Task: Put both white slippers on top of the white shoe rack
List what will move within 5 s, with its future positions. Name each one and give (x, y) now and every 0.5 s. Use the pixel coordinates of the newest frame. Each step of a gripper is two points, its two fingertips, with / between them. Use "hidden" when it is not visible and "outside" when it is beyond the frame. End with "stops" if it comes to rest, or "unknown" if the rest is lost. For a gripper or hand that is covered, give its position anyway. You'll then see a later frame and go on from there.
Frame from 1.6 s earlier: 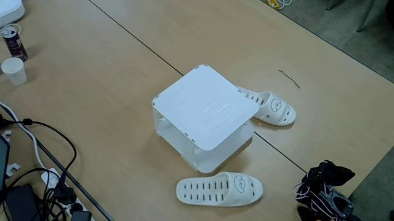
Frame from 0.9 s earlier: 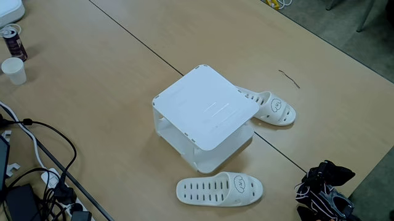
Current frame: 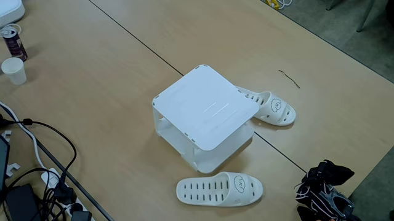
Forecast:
white slipper with dog drawing: (220, 190) (220, 190) (220, 190) (220, 190) (220, 190) (220, 190) (220, 190) (219, 190) (216, 193) (209, 197) (199, 177)
gripper: (350, 168)/(349, 167) (350, 144)/(349, 144) (285, 102)/(285, 102) (257, 161)/(258, 164) (244, 181)/(247, 185) (245, 180)/(249, 187) (245, 177)/(248, 184) (238, 177)/(241, 184) (235, 185)/(236, 189) (229, 192)/(229, 193) (227, 165)/(226, 166)

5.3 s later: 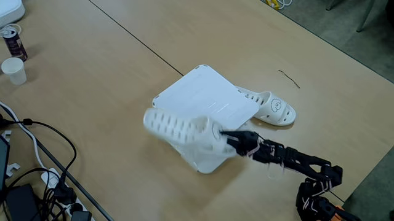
white slipper with dog drawing: (192, 133) (195, 106) (197, 104) (195, 109) (193, 114) stops
gripper: (220, 128)/(219, 129) (217, 108)/(217, 108) (217, 106)/(217, 106) (212, 110)/(212, 115) (207, 117)/(206, 124) (204, 122)/(203, 129) (208, 124)/(207, 131) (230, 113)/(228, 120) (299, 97)/(296, 104) (300, 107)/(297, 113) (285, 103)/(283, 109)

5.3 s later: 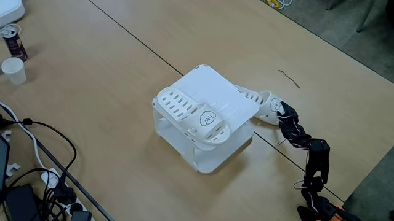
white slipper with dog drawing: (261, 105) (259, 105) (257, 105) (255, 105) (253, 105) (251, 105) (259, 99) (267, 94) (286, 70) (252, 71) (228, 80)
gripper: (282, 103)/(279, 109) (292, 102)/(289, 109) (273, 110)/(271, 116) (264, 111)/(262, 118) (268, 105)/(266, 112) (263, 107)/(261, 113) (263, 108)/(262, 109) (287, 97)/(287, 97) (303, 79)/(303, 79) (272, 76)/(271, 77) (252, 84)/(251, 85)

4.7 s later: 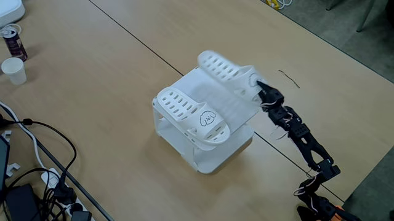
white slipper with dog drawing: (234, 78) (225, 81) (216, 88) (212, 94) stops
gripper: (257, 83)/(257, 83) (249, 84)/(248, 85) (239, 91)/(238, 92) (236, 94)/(236, 94) (238, 91)/(238, 92) (238, 90)/(237, 93) (233, 93)/(231, 100) (230, 96)/(228, 103) (236, 99)/(234, 106) (246, 105)/(244, 112) (261, 116)/(260, 117)

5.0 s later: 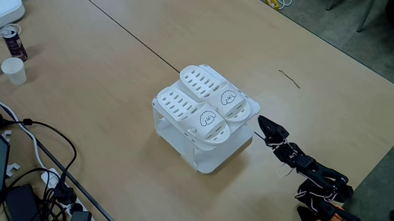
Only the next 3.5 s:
gripper: (261, 116)/(260, 117) (290, 126)/(290, 126) (328, 147)/(327, 146) (352, 169)/(351, 169) stops

